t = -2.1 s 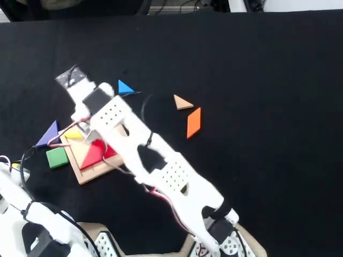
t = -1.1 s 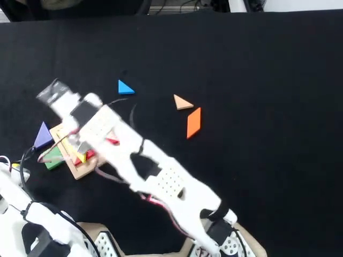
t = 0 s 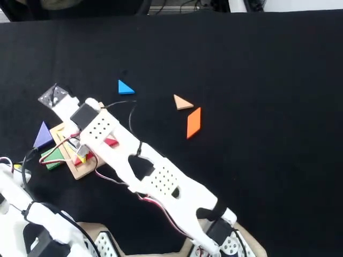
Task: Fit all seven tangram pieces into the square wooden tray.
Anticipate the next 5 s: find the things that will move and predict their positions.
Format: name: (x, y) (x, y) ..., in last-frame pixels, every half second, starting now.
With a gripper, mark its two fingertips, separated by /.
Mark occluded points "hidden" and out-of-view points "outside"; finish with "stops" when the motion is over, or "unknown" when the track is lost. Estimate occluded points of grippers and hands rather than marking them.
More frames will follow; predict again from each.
square wooden tray: (89, 140) (87, 139) (87, 139) (87, 139) (87, 139) (87, 140) (87, 140) (87, 140) (87, 140) (110, 125) (128, 123)
large yellow triangle: (78, 146) (71, 144) (70, 144) (71, 144) (72, 145) (72, 145) (72, 145) (71, 145) (71, 146) (93, 129) (111, 122)
large red triangle: (93, 148) (91, 144) (91, 144) (93, 147) (94, 149) (93, 151) (92, 152) (92, 152) (92, 153) (113, 138) (126, 137)
right gripper: (81, 152)/(88, 147) (81, 149)/(88, 145) (80, 149)/(87, 145) (88, 155)/(95, 151) (97, 148)/(104, 143) (93, 140)/(100, 136) (99, 133)/(106, 129) (107, 128)/(114, 124) (108, 131)/(115, 127) (134, 117)/(141, 114) (149, 121)/(155, 119)

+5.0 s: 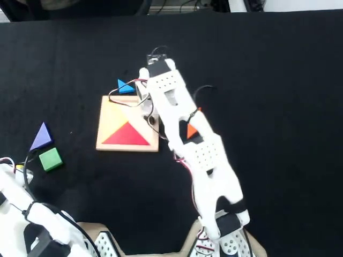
square wooden tray: (128, 123) (127, 127) (127, 132) (126, 134) stops
large yellow triangle: (111, 122) (110, 127) (109, 132) (109, 135) stops
large red triangle: (126, 137) (126, 141) (125, 146) (125, 148) stops
left gripper: (29, 181)/(20, 181) (32, 180)/(23, 180) (35, 179)/(25, 179) (40, 172)/(29, 173) (47, 159)/(34, 160) (61, 143)/(46, 146) (87, 123)/(68, 128) (57, 123)/(35, 129) (46, 137)/(26, 138) (49, 140)/(30, 142) (59, 141)/(42, 143)
right gripper: (149, 121)/(155, 119) (150, 126)/(157, 124) (151, 130)/(159, 129) (158, 132)/(166, 131) (172, 129)/(182, 129) (186, 128)/(196, 128) (193, 133)/(204, 131) (193, 132)/(204, 131) (193, 132)/(203, 131) (193, 133)/(204, 132) (199, 132)/(209, 131)

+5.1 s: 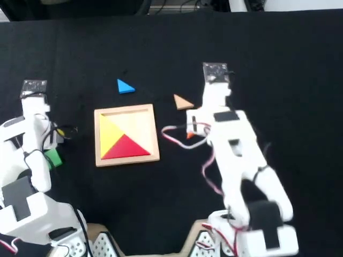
left gripper: (61, 141)/(44, 143) (82, 127)/(60, 131) (86, 144)/(62, 146) (82, 157)/(59, 160) stops
right gripper: (200, 132)/(211, 131) (193, 124)/(204, 123) (185, 127)/(196, 126) (185, 121)/(196, 119) (188, 117)/(199, 115) (182, 120)/(193, 119) (185, 121)/(195, 119) (185, 122)/(196, 120) (183, 120)/(194, 117) (183, 120)/(193, 118) (186, 122)/(196, 120)

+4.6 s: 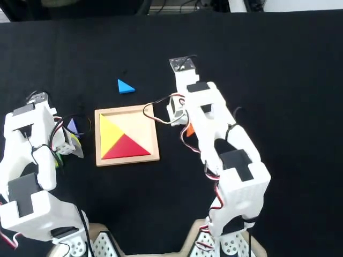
orange parallelogram: (193, 123) (193, 123) (193, 124) (192, 125) (189, 124) (188, 124) (187, 124) (186, 125) (186, 125) (185, 124) (182, 125)
right gripper: (183, 120)/(193, 118) (186, 123)/(197, 120) (188, 123)/(198, 120) (184, 122)/(195, 120) (180, 119)/(191, 117) (180, 121)/(190, 119) (180, 122)/(190, 119) (178, 122)/(188, 119) (175, 126)/(186, 122) stops

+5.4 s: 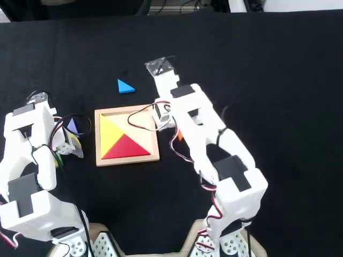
orange parallelogram: (182, 125) (179, 126) (179, 126) (176, 126) (174, 127) (172, 127) (170, 128) (168, 128) (167, 127) stops
right gripper: (169, 124)/(180, 120) (172, 126)/(182, 122) (171, 125)/(182, 122) (169, 126)/(179, 122) (166, 127)/(176, 122) (164, 127)/(174, 123) (163, 129)/(174, 124) (163, 130)/(173, 126) (161, 133)/(170, 129) (159, 133)/(168, 128) (158, 132)/(168, 127)

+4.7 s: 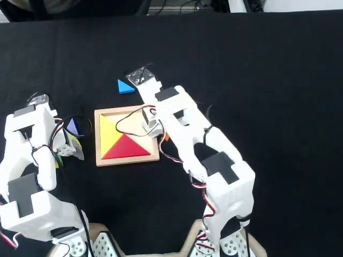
right gripper: (158, 132)/(168, 127) (158, 132)/(168, 127) (162, 134)/(171, 130) (166, 134)/(176, 130) (171, 135)/(181, 131) (175, 136)/(184, 131) (169, 133)/(179, 129) (158, 127)/(168, 123) (157, 126)/(166, 122) (159, 126)/(169, 122) (162, 126)/(172, 122)

